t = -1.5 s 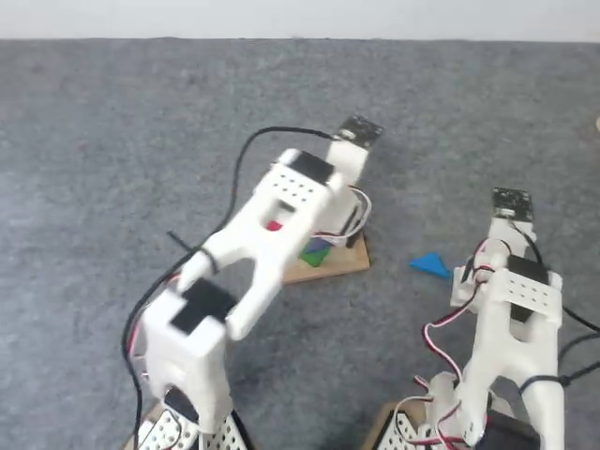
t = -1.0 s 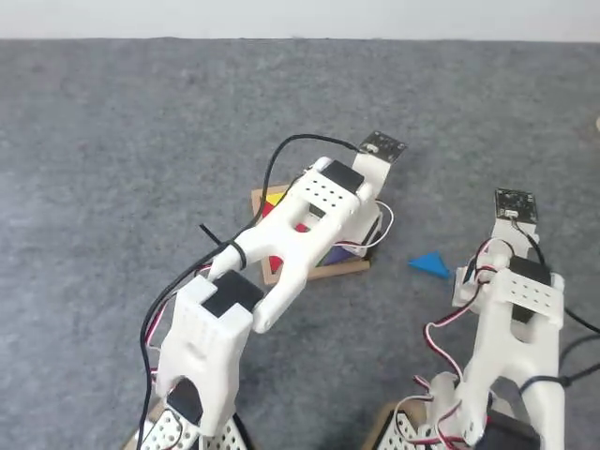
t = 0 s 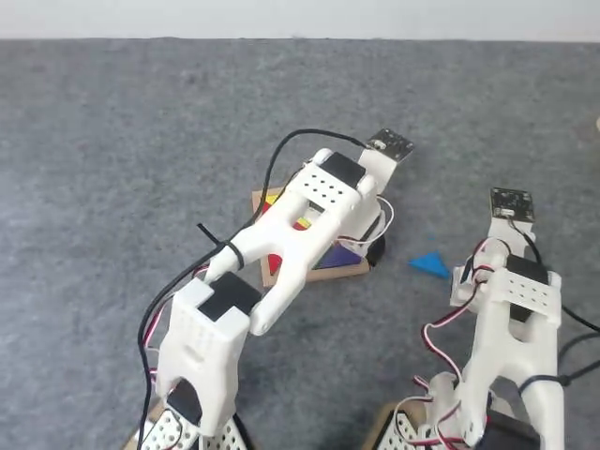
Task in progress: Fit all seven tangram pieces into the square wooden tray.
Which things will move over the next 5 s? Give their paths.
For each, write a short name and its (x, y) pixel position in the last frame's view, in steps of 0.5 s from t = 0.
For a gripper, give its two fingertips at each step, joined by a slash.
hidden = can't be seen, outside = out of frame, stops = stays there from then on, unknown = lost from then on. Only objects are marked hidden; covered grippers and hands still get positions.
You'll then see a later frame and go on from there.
left gripper: (340, 238)/(373, 265) (338, 229)/(373, 254) (336, 220)/(374, 243) (290, 221)/(334, 237) (213, 231)/(264, 236) (199, 231)/(248, 235) stops
right gripper: (483, 278)/(471, 276) (481, 278)/(469, 275) (479, 277)/(467, 274) (474, 266)/(460, 267) (454, 248)/(441, 268) (437, 250)/(430, 288) (435, 257)/(430, 290) (434, 257)/(430, 283) (432, 256)/(429, 278) (431, 254)/(428, 273) (430, 249)/(427, 268)

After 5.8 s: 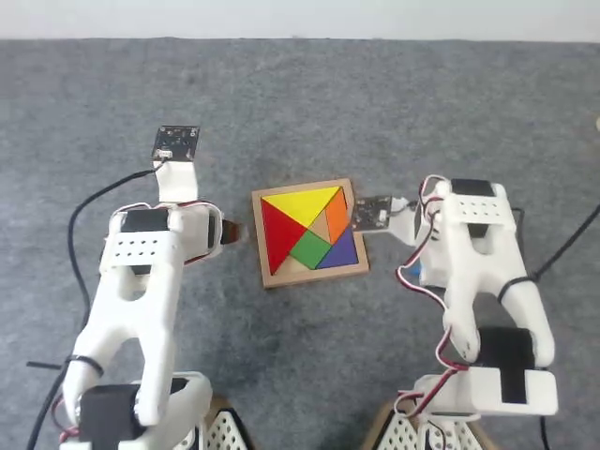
left gripper: (188, 231)/(240, 233) (188, 231)/(240, 233) (188, 231)/(240, 233) (188, 231)/(240, 233) (188, 231)/(240, 233) (181, 230)/(232, 230) (162, 230)/(213, 225) (139, 232)/(189, 222) (104, 243)/(152, 228) (34, 255)/(73, 226) (11, 257)/(48, 225)
right gripper: (430, 250)/(427, 277) (431, 261)/(429, 283) (433, 262)/(430, 284) (434, 263)/(430, 285) (431, 265)/(429, 286) (418, 258)/(417, 280) (391, 240)/(392, 261) (358, 228)/(361, 249) (304, 241)/(310, 261) (290, 250)/(296, 269) (288, 254)/(294, 274)

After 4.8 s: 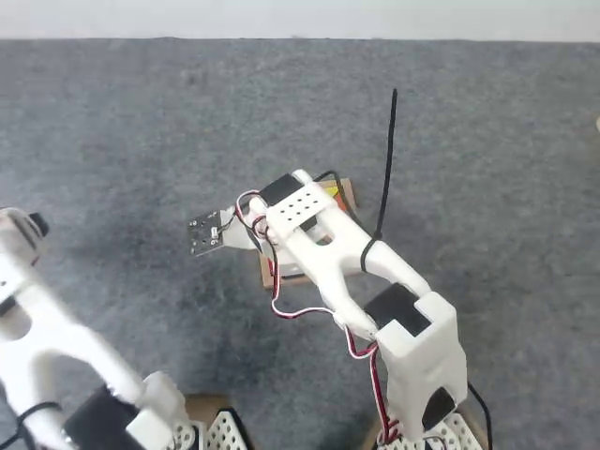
left gripper: (11, 257)/(48, 225) (11, 257)/(48, 225) (11, 257)/(49, 225) (71, 218)/(123, 200) (187, 217)/(237, 223) (258, 236)/(295, 260) (247, 228)/(290, 244) (237, 219)/(285, 229) (231, 226)/(281, 234) (232, 257)/(279, 269) (229, 281)/(277, 298)
right gripper: (289, 253)/(294, 273) (288, 254)/(293, 277) (287, 235)/(294, 260) (389, 194)/(372, 206) (407, 241)/(387, 250) (447, 262)/(427, 265) (450, 263)/(431, 266) (454, 263)/(435, 266) (454, 267)/(437, 270) (452, 277)/(436, 279) (451, 278)/(436, 281)

